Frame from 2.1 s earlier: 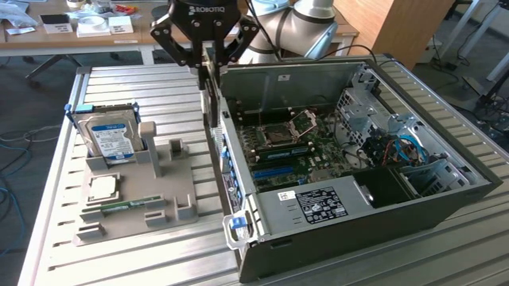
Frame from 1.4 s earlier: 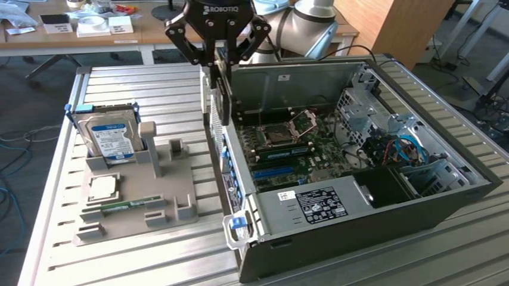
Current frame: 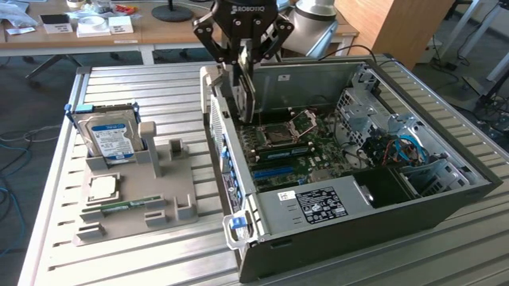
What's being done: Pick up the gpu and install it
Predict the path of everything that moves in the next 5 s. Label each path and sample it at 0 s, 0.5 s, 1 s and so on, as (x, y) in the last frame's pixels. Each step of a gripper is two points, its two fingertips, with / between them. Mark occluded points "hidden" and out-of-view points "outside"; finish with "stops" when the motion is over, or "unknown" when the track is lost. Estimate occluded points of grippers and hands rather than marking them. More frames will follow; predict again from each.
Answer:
graphics card: (245, 86) (252, 85) (258, 84) (265, 83) (271, 83) (277, 82) (282, 82) (289, 81) (294, 80) (300, 79) (305, 78)
gripper: (244, 84)/(234, 85) (251, 83)/(241, 84) (258, 82)/(248, 83) (265, 82)/(255, 83) (271, 81)/(261, 82) (277, 80)/(267, 81) (283, 80)/(273, 81) (288, 79)/(279, 80) (294, 79)/(285, 80) (300, 78)/(290, 79) (305, 77)/(296, 78)

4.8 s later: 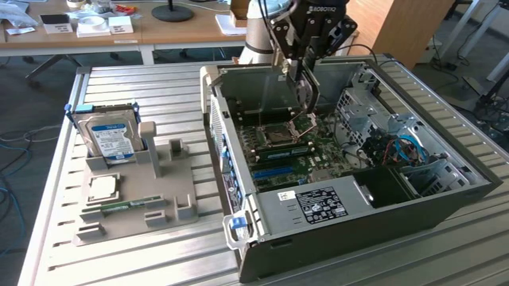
graphics card: (303, 79) (309, 78) (313, 77) (316, 77) (317, 77) (324, 76) (331, 76) (337, 75) (343, 75) (347, 74) (351, 74)
gripper: (303, 78)/(294, 79) (309, 77)/(300, 78) (314, 76)/(305, 77) (318, 76)/(310, 77) (319, 76)/(310, 77) (323, 76)/(314, 76) (331, 75)/(323, 76) (340, 74)/(331, 75) (349, 73)/(340, 74) (356, 73)/(348, 73) (357, 72)/(349, 73)

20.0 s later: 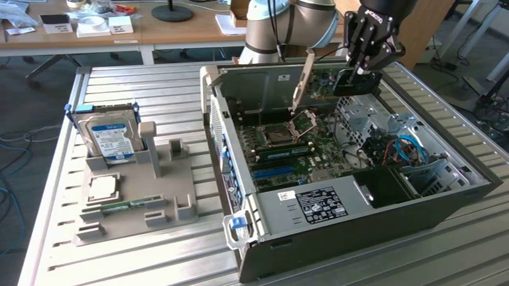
graphics card: (339, 82) (336, 83) (335, 84) (333, 85) (332, 85) (331, 86) (330, 86) (329, 88) (327, 89) stops
gripper: (348, 77)/(353, 83) (346, 78)/(351, 84) (342, 79)/(347, 85) (342, 79)/(346, 85) (341, 79)/(345, 84) (340, 78)/(345, 84) (339, 81)/(343, 87) (338, 82)/(343, 87) (336, 84)/(341, 90) stops

